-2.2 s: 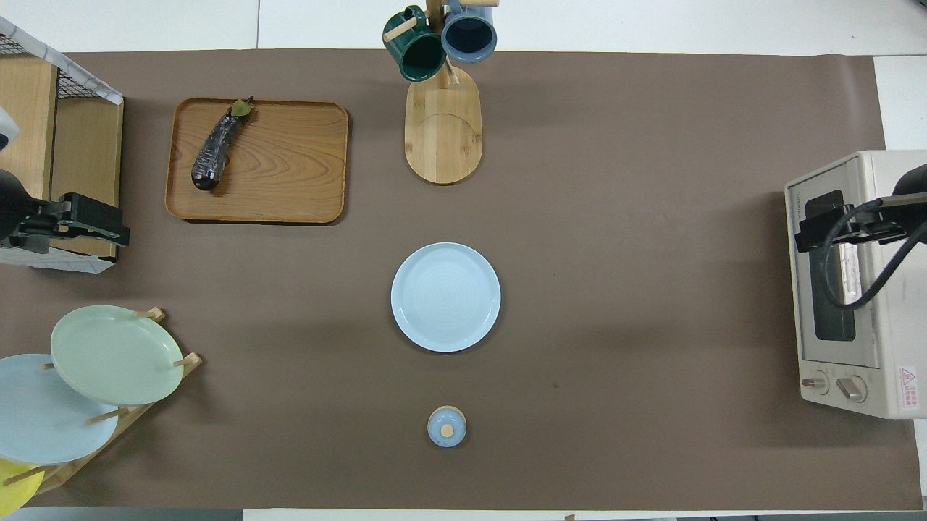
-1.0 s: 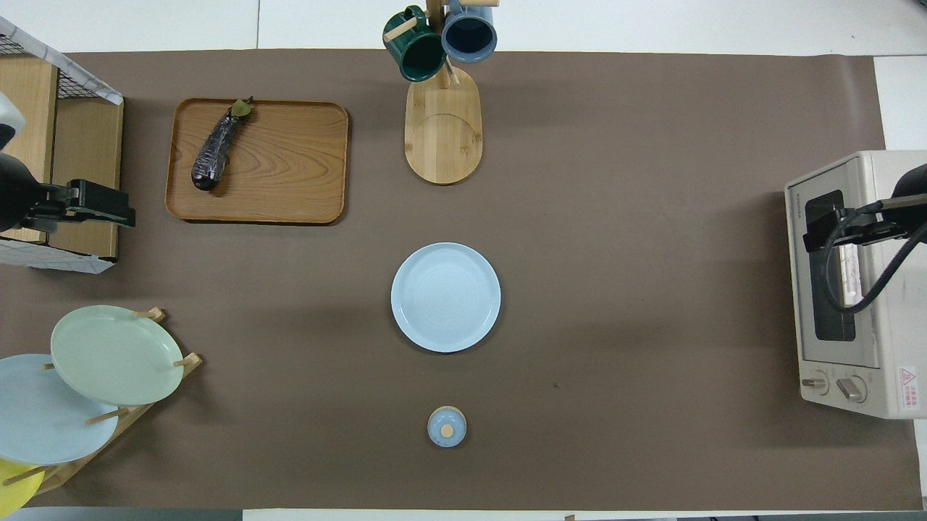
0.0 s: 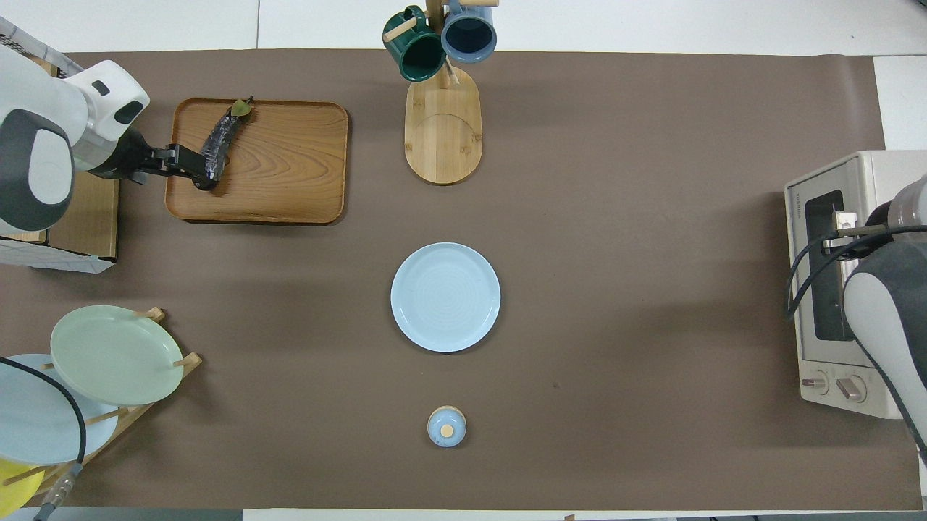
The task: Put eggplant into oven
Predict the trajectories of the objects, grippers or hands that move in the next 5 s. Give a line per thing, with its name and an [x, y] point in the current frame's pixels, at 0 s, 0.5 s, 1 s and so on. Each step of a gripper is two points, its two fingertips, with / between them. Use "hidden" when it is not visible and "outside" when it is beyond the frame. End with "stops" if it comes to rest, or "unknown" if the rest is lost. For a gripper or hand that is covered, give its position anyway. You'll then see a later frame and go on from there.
dark purple eggplant: [219, 146] [219, 146] [219, 146] [219, 146] [219, 147] [224, 152] [244, 166] [356, 207] [421, 252] [434, 279] [434, 285]
toaster oven door: [831, 263] [831, 263] [821, 263] [793, 264] [764, 267] [753, 270] stops
robot's left gripper: [200, 174]/[145, 176] [221, 176]/[172, 171] [231, 176]/[183, 169] [231, 173]/[184, 161] [229, 172]/[193, 161] [219, 163]/[199, 158] [245, 189]/[221, 190] [383, 233]/[358, 237] [437, 287]/[414, 290] [443, 300]/[419, 302] [436, 291]/[383, 293]
robot's right gripper: [843, 252]/[842, 252] [849, 258]/[849, 259] [841, 258]/[840, 258] [774, 259]/[774, 259] [711, 261]/[711, 262] [693, 265]/[692, 265] [691, 264]/[690, 264] [703, 255]/[702, 254] [759, 250]/[734, 248] [765, 250]/[731, 249] [755, 245]/[710, 243]

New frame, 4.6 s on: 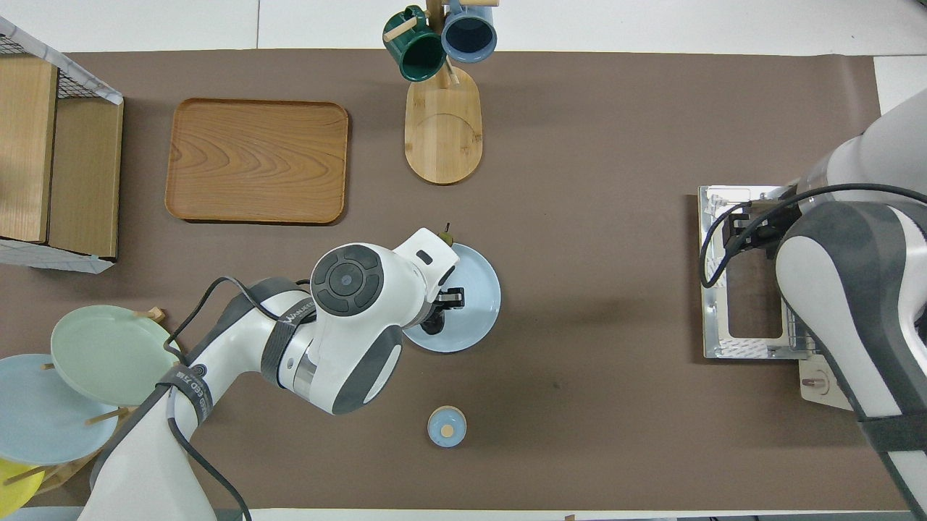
dark purple eggplant: [436, 284] [433, 285] [433, 285] [433, 285] [433, 285] [433, 285] [432, 286] [431, 287] [461, 288] [492, 289] [577, 277]
light blue plate: [446, 297] [446, 297] [446, 297] [446, 297] [446, 297] [446, 297] [444, 298] [442, 300] [474, 300] [506, 300] [591, 290]
robot's left gripper: [446, 300]/[416, 302] [421, 280]/[367, 283] [262, 208]/[203, 210] [175, 214]/[102, 212] [148, 234]/[69, 231] [139, 229]/[61, 229] [154, 228]/[80, 229] [155, 230]/[81, 230] [153, 229]/[79, 230] [144, 229]/[70, 231] [135, 228]/[61, 231]
robot's right gripper: [766, 250]/[730, 248] [726, 238]/[682, 236] [494, 263]/[449, 257] [402, 281]/[364, 279] [406, 294]/[376, 295] [408, 306]/[382, 307] [409, 309]/[385, 310] [400, 321]/[384, 322] [404, 323]/[402, 323] [442, 321]/[441, 321] [522, 291]/[520, 292]

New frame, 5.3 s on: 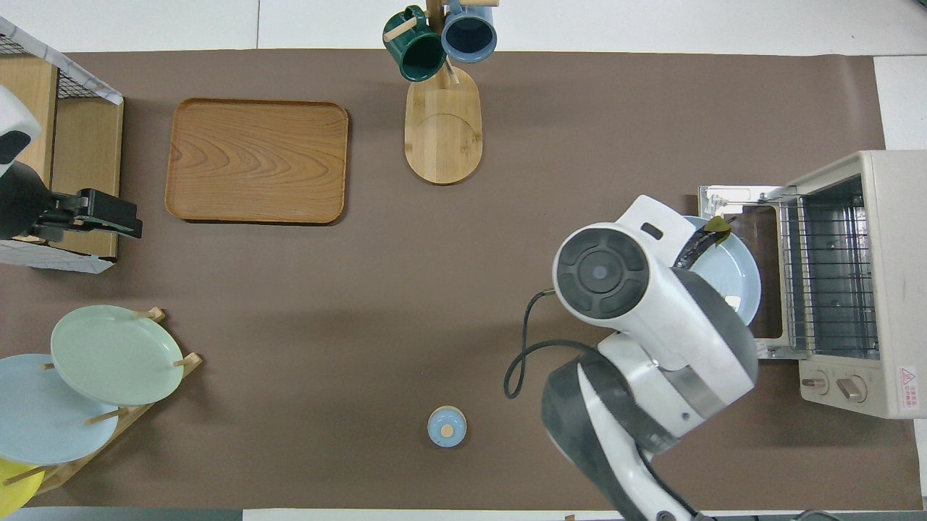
dark purple eggplant: [688, 258] hidden hidden hidden hidden hidden [827, 243] [827, 243] [827, 243] [827, 243] hidden
light blue plate: [701, 275] hidden [827, 258] [824, 258] hidden hidden [824, 258] [824, 258] [824, 258] [824, 258] hidden
toaster oven door: [750, 272] [750, 272] [750, 272] [750, 272] [750, 272] [750, 272] [750, 272] [751, 272] [752, 271] [767, 266] [809, 264]
robot's right gripper: [626, 281]/[624, 281] [742, 263]/[740, 263] [773, 268]/[772, 269] [769, 267]/[766, 268] [755, 259]/[737, 262] [692, 257]/[691, 257] [680, 271]/[680, 271] [686, 271]/[685, 271] [693, 269]/[693, 269] [730, 249]/[729, 249] [804, 243]/[804, 243]

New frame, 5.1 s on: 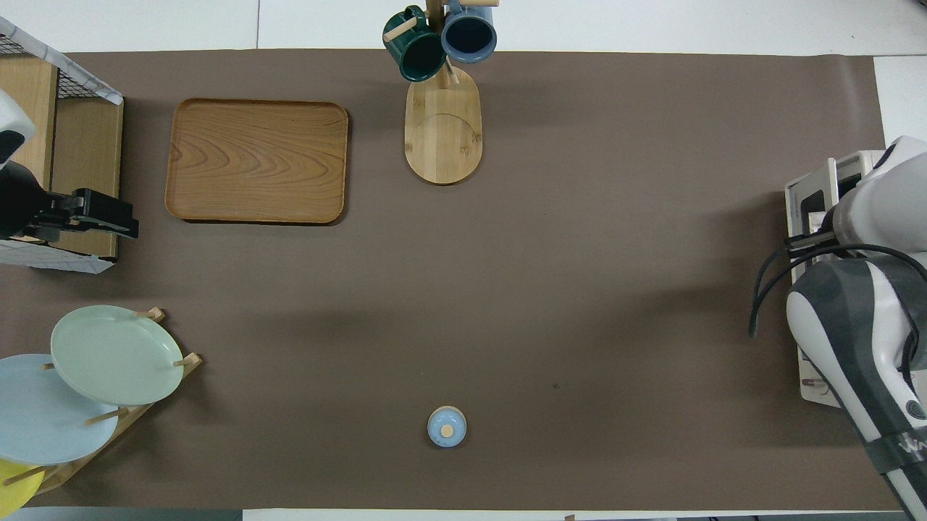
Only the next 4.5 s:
robot's right gripper: [813, 243]/[813, 243] [852, 255]/[851, 255] [867, 243]/[826, 251] [891, 240]/[816, 250] [896, 241]/[821, 249] [899, 237]/[824, 244] [910, 236]/[834, 242] stops

